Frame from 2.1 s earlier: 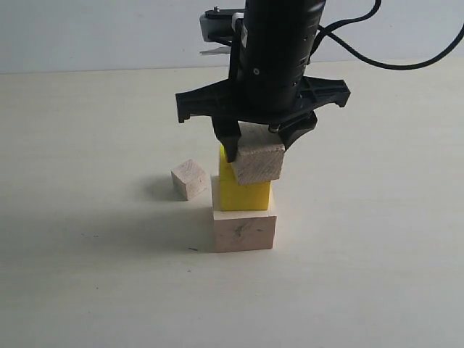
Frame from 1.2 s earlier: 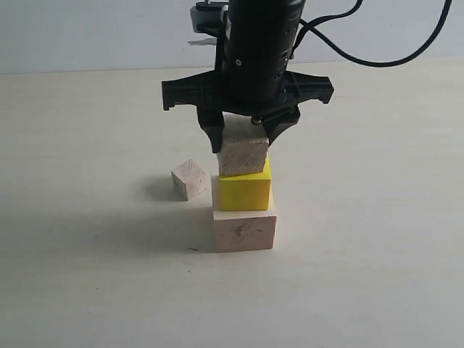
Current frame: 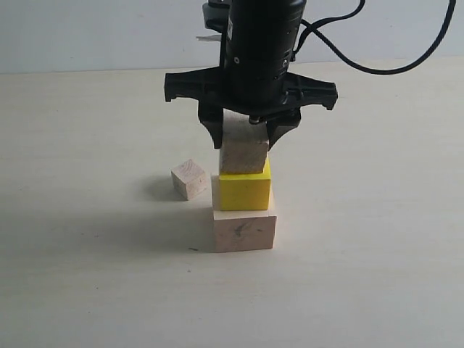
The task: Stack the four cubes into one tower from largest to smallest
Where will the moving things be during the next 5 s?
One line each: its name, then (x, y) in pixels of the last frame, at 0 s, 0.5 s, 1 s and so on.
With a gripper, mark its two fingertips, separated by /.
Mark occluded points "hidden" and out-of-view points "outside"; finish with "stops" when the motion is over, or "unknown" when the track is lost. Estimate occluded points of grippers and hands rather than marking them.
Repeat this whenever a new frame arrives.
medium wooden cube: (244, 142) (254, 145) (254, 145) (251, 145) (247, 145) (243, 146) stops
robot's right gripper: (215, 144)/(262, 146) (221, 158)/(281, 157) (234, 113)/(300, 107) (230, 140)/(291, 138) (205, 129)/(266, 132) (208, 138)/(266, 136) (258, 57)/(324, 47) outside outside outside outside

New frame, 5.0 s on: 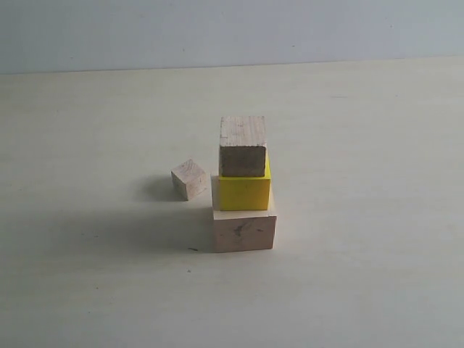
small wooden cube: (189, 179) (189, 179) (189, 179) (189, 179) (189, 179) (189, 179) (189, 179) (189, 179) (187, 177) (181, 169) (156, 127)
robot's left gripper: outside outside outside (55, 84)/(56, 85) (85, 109)/(130, 127) (123, 136)/(161, 158) (158, 155)/(190, 181) (168, 160)/(199, 186) (171, 167)/(200, 191) (176, 167)/(192, 182) (147, 126)/(166, 142)

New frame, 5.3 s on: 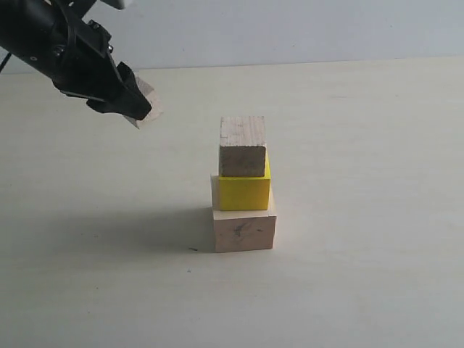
small wooden cube: (141, 102) (166, 71) (190, 58) (211, 71) (231, 85) (244, 100) (245, 111) (246, 115) (243, 113) (247, 100) (245, 100)
robot's left gripper: (127, 98)/(148, 115) (119, 93)/(138, 115) (191, 57)/(203, 86) (241, 58)/(252, 86) (237, 63)/(247, 92) (231, 90)/(239, 119) (238, 103)/(244, 131) (238, 102)/(242, 132) (239, 100)/(239, 131) (240, 87)/(240, 119) (240, 82)/(240, 114)

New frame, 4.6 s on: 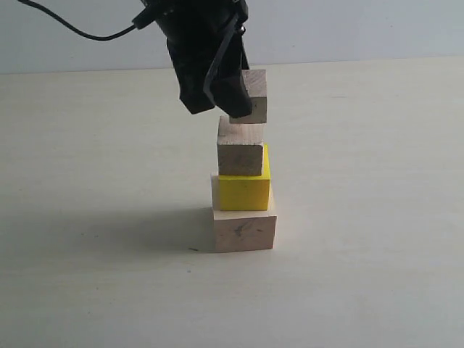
small wooden cube: (248, 96) (244, 101) (239, 112) stops
robot's left gripper: (242, 83)/(242, 115) (239, 84)/(239, 116) (235, 98)/(234, 129) (235, 98)/(234, 129) (234, 98)/(233, 129) (232, 94)/(230, 135) (234, 78)/(230, 121) (228, 27)/(226, 78) outside outside outside

